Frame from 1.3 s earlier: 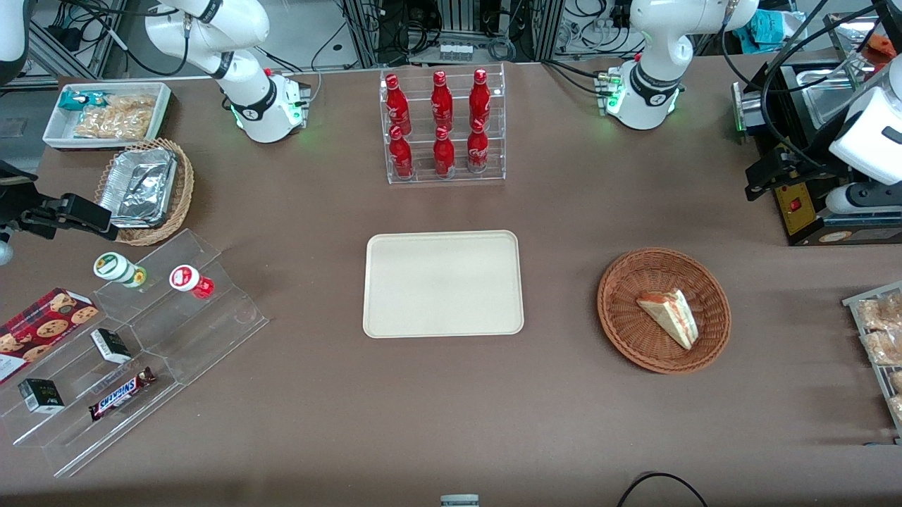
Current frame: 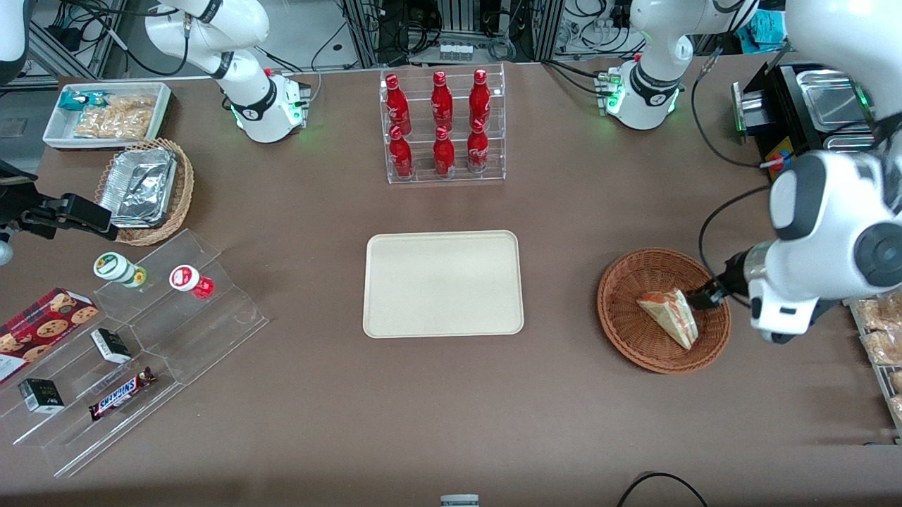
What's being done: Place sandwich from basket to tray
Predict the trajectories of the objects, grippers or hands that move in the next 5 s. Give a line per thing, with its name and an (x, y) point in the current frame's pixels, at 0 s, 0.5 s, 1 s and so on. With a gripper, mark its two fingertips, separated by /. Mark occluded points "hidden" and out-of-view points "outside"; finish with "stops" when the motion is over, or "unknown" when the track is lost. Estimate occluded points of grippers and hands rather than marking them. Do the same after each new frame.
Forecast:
wedge sandwich: (671, 315) (671, 315) (671, 315) (655, 313) (585, 305) (499, 290) (455, 285) (446, 285) stops
gripper: (691, 295)/(726, 267) (668, 320)/(695, 291) (657, 319)/(681, 293) (660, 314)/(670, 304) (579, 292)/(588, 287) (488, 273)/(499, 271) (452, 269)/(463, 268) (444, 273)/(455, 271) (435, 270)/(463, 266) (510, 265)/(557, 259) (619, 250)/(668, 245)

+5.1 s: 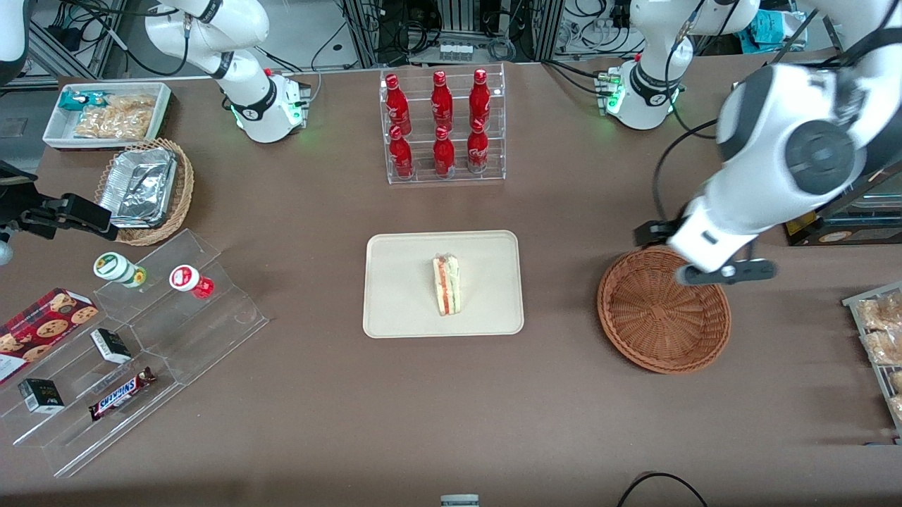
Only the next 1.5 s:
gripper: (645, 244)/(696, 240) (707, 222)/(763, 221) (716, 219)/(774, 219) (718, 217)/(776, 217)

